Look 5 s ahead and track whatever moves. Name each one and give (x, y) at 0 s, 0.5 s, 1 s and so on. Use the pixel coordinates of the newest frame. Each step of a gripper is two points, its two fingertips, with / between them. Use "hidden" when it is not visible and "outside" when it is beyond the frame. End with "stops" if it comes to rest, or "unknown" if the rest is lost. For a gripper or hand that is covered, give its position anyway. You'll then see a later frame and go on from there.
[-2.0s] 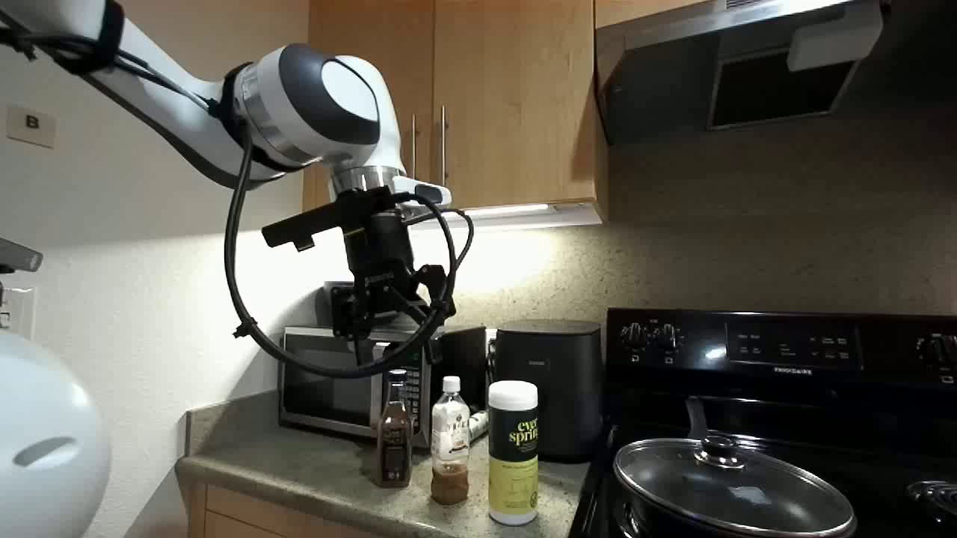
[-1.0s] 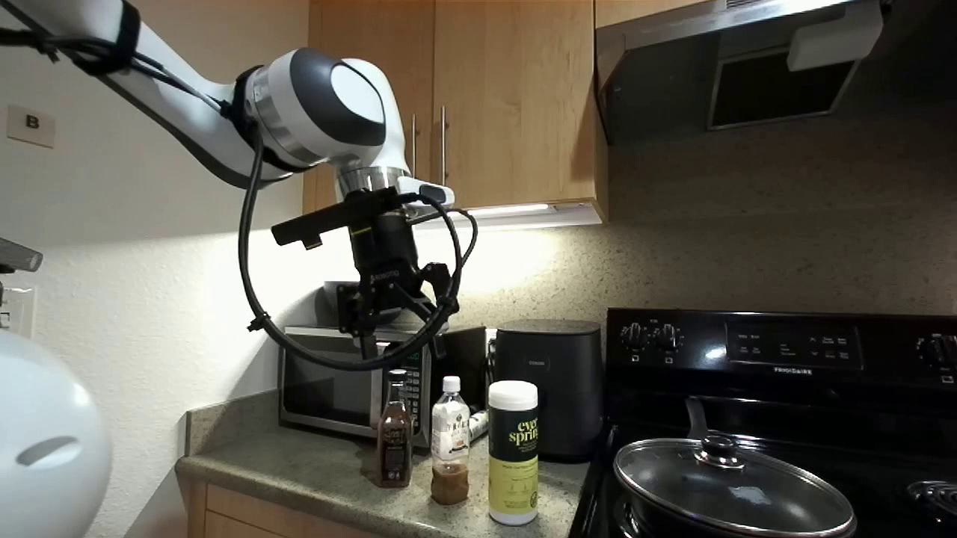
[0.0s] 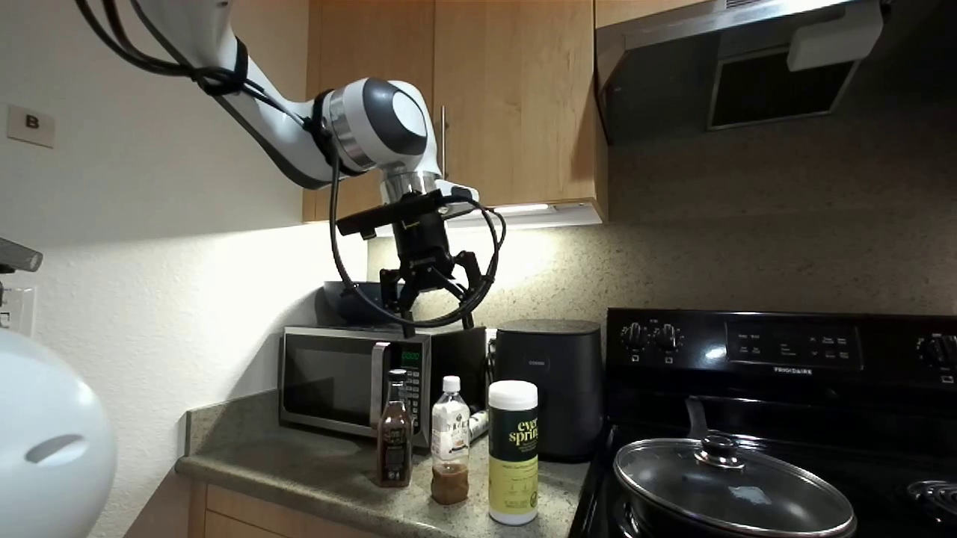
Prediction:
gripper: (468, 329)/(414, 338) (470, 347)/(419, 350) (488, 361)/(439, 360) (503, 362)/(456, 361) (507, 371)/(461, 367) (521, 383)/(477, 377) (534, 385)/(491, 379) (537, 390)/(494, 385) (535, 393)/(491, 388) (527, 392)/(489, 388) (530, 386)/(487, 382)

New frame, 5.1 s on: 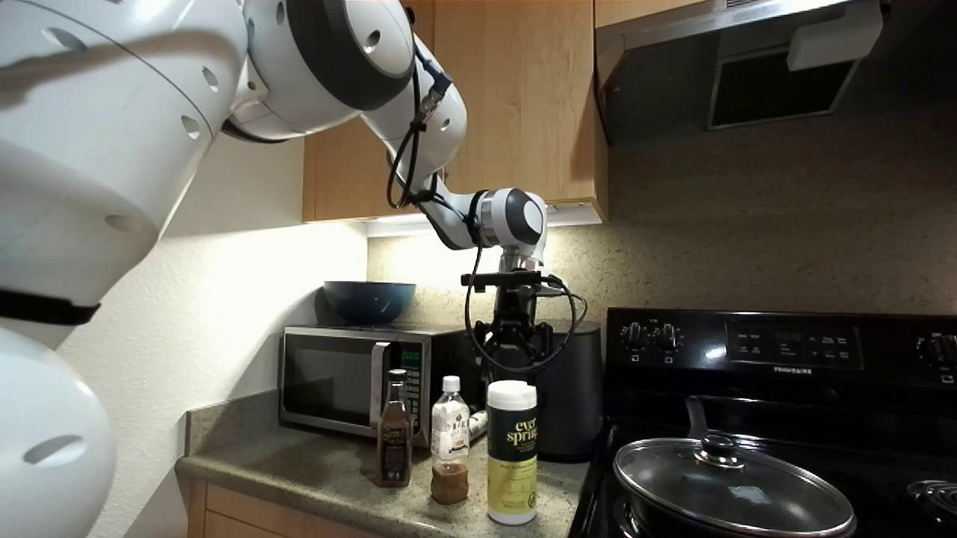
yellow and green wipes canister: (511, 453) (511, 453) (511, 453) (510, 451) (513, 439) (511, 416) (505, 408) (499, 408) (496, 410) stops
gripper: (530, 386)/(486, 382) (532, 392)/(488, 387) (533, 398)/(488, 392) (532, 400)/(489, 395) (533, 395)/(490, 390) (529, 368)/(489, 366) (515, 353)/(475, 356) (513, 356)/(473, 359) (512, 373)/(474, 373) stops

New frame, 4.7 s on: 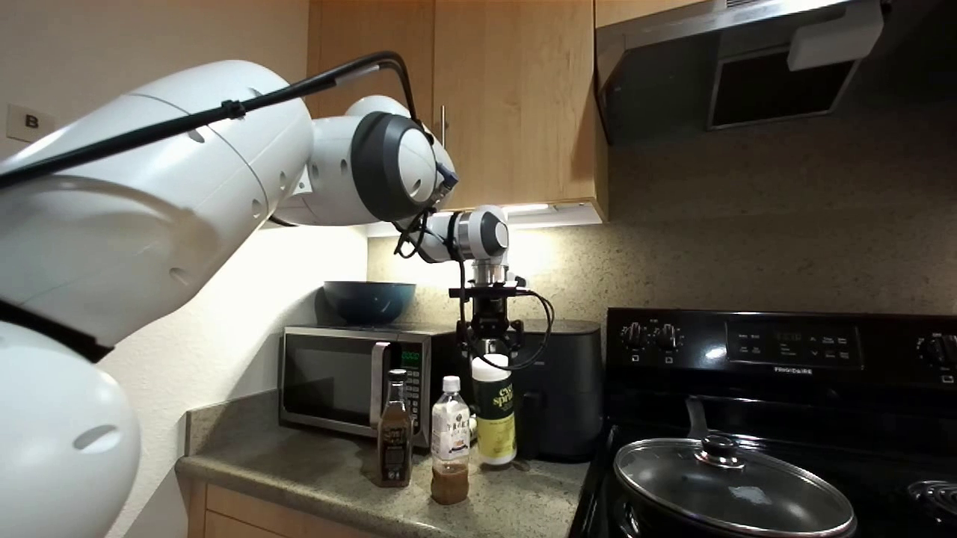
gripper: (510, 371)/(473, 370) (511, 374)/(473, 373) (515, 368)/(476, 367) (507, 346)/(469, 346) (493, 313)/(455, 315) (491, 319)/(453, 320) (441, 340)/(407, 333) (419, 365)/(387, 357) (416, 369)/(383, 361) (398, 386)/(364, 378) (398, 389)/(364, 382)

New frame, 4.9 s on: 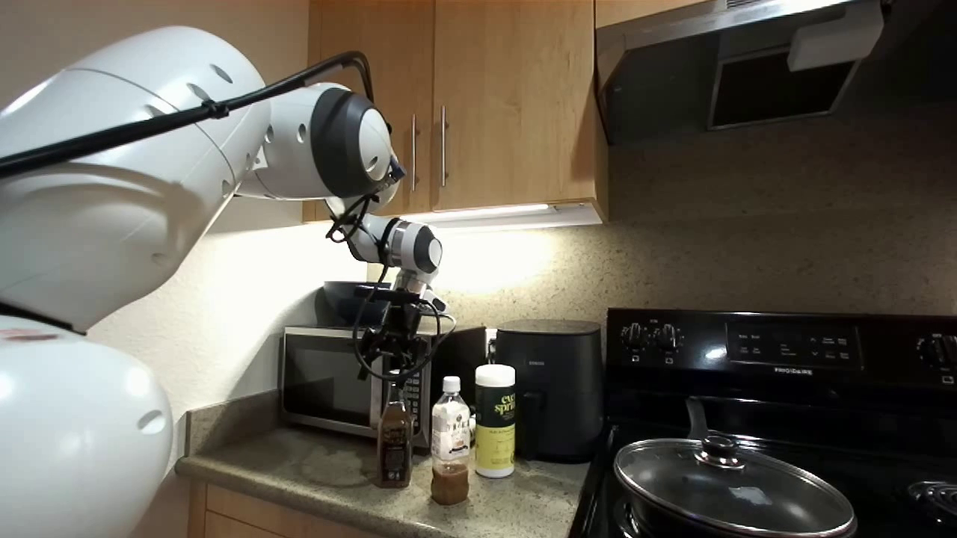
gripper: (398, 389)/(364, 381) (401, 389)/(367, 381) (410, 389)/(376, 383) (403, 394)/(384, 390) (401, 396)/(386, 393) (387, 377)/(386, 376) (384, 369)/(380, 368) (395, 371)/(372, 368) (414, 375)/(378, 369) stops

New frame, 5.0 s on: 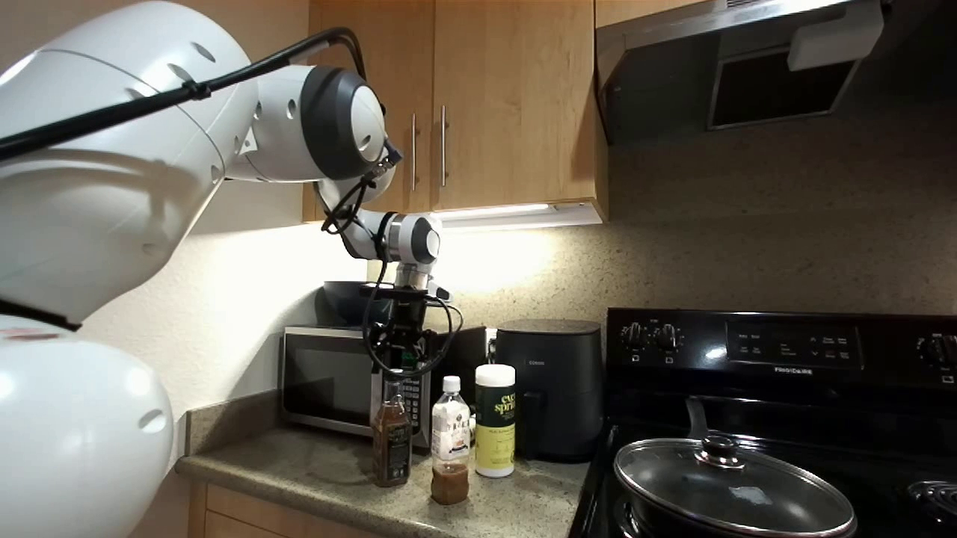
glass bottle of amber liquid: (392, 433) (392, 433) (392, 434) (390, 433) (383, 397) (377, 369) (379, 369) (407, 353) (429, 334) (436, 329) (442, 331)
gripper: (414, 381)/(378, 375) (412, 392)/(381, 386) (404, 396)/(387, 393) (402, 395)/(385, 392) (387, 357)/(372, 355) (381, 324)/(368, 324) (381, 328)/(368, 328) (412, 311)/(400, 311) (429, 287)/(418, 288) stops

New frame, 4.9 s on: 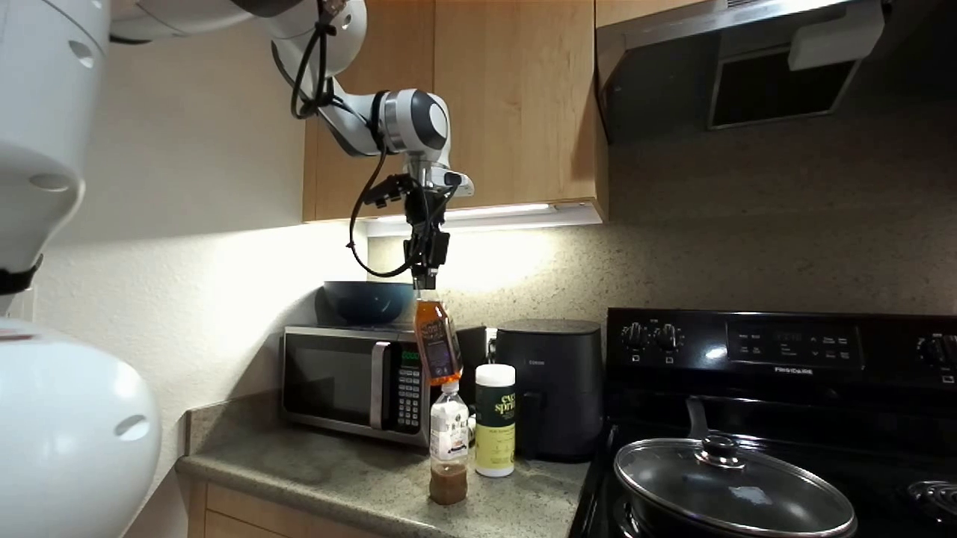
glass bottle of amber liquid: (435, 335) (462, 320) (487, 312) (501, 340) (499, 351) (501, 388) (505, 427) (515, 434) (522, 445) (522, 455) (522, 457)
gripper: (430, 290)/(420, 291) (457, 265)/(450, 265) (479, 265)/(474, 264) (494, 299)/(491, 295) (492, 307)/(489, 302) (499, 345)/(496, 340) (502, 378)/(500, 373) (512, 389)/(510, 383) (518, 401)/(516, 394) (518, 411)/(516, 404) (525, 396)/(521, 383)

